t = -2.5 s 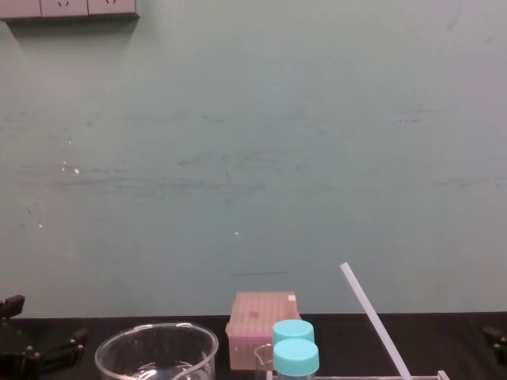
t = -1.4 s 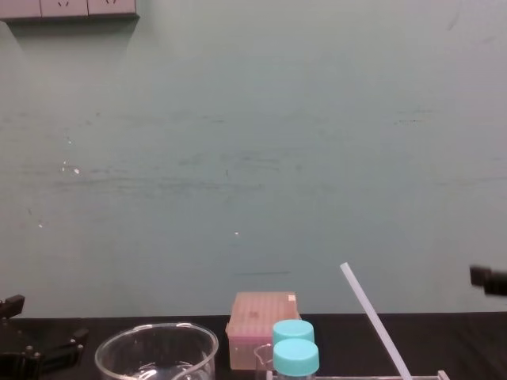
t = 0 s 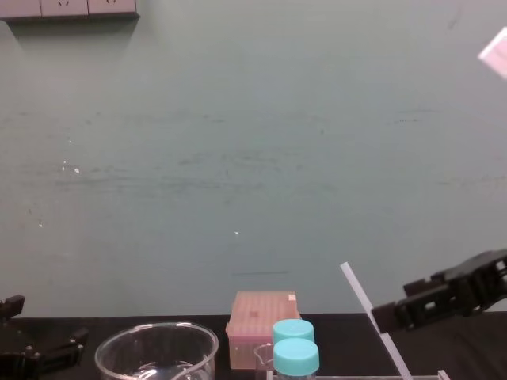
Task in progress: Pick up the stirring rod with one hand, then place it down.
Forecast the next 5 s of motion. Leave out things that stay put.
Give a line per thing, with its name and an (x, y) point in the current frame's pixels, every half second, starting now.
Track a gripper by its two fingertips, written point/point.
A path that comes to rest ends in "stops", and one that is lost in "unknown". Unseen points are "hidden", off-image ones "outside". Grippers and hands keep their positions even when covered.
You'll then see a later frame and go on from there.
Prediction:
white stirring rod: (392, 350) (392, 350) (392, 350) (392, 350) (394, 350) (395, 350) (400, 302) (416, 205) (432, 160) (424, 180) (420, 187)
right black gripper: (377, 320)/(407, 294) (354, 332)/(387, 302) (352, 336)/(383, 306) (355, 331)/(377, 310) (366, 323)/(374, 314) (370, 321)/(375, 315) (378, 254)/(383, 251) (404, 149)/(408, 146) (425, 109)/(429, 108) (415, 133)/(419, 132) (412, 141)/(415, 139)

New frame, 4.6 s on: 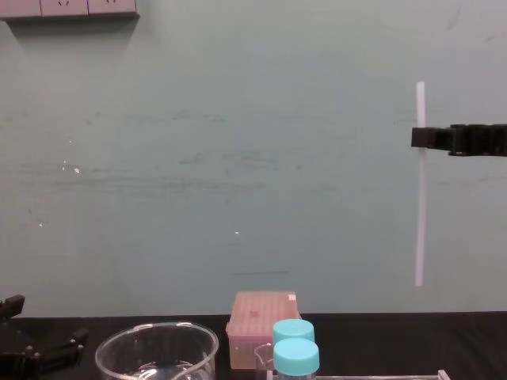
white stirring rod: (422, 184) (420, 187) (420, 187) (420, 187) (420, 187) (418, 184) (415, 178) (417, 189) (427, 225) (437, 261) (435, 294)
right black gripper: (414, 138)/(417, 136) (412, 141)/(415, 139) (411, 140)/(414, 139) (411, 140)/(414, 139) (411, 140)/(414, 139) (410, 137)/(413, 135) (408, 131)/(412, 130) (411, 141)/(416, 138) (420, 172)/(428, 168) (429, 203)/(440, 197) (425, 243)/(436, 235)

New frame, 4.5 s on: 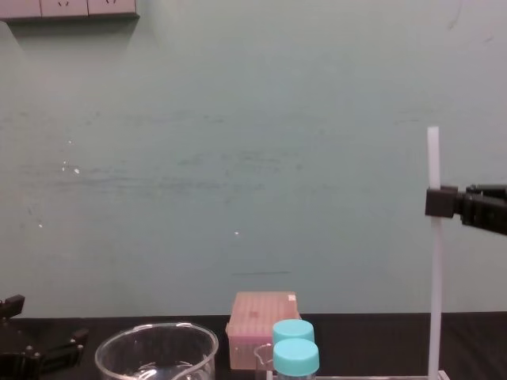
white stirring rod: (437, 261) (435, 294) (434, 320) (433, 337) (428, 346) (421, 350) (414, 354) (422, 351) (428, 351) (425, 358) (424, 360)
right black gripper: (429, 203)/(440, 197) (425, 243)/(436, 235) (423, 274)/(433, 265) (421, 293)/(432, 285) (417, 304)/(429, 292) (411, 310)/(427, 291) (405, 316)/(424, 290) (404, 319)/(427, 289) (403, 281)/(433, 254) (404, 181)/(443, 169) (433, 161)/(446, 165)

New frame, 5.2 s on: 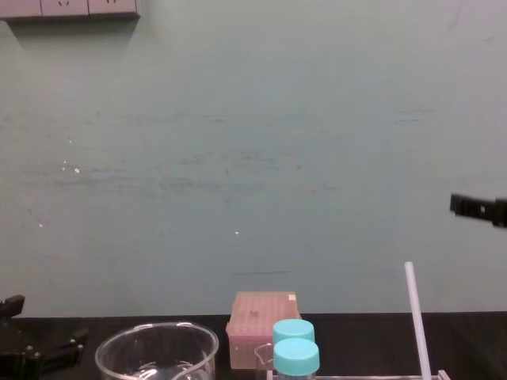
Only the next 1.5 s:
right black gripper: (452, 203)/(459, 205) (454, 222)/(459, 224) stops

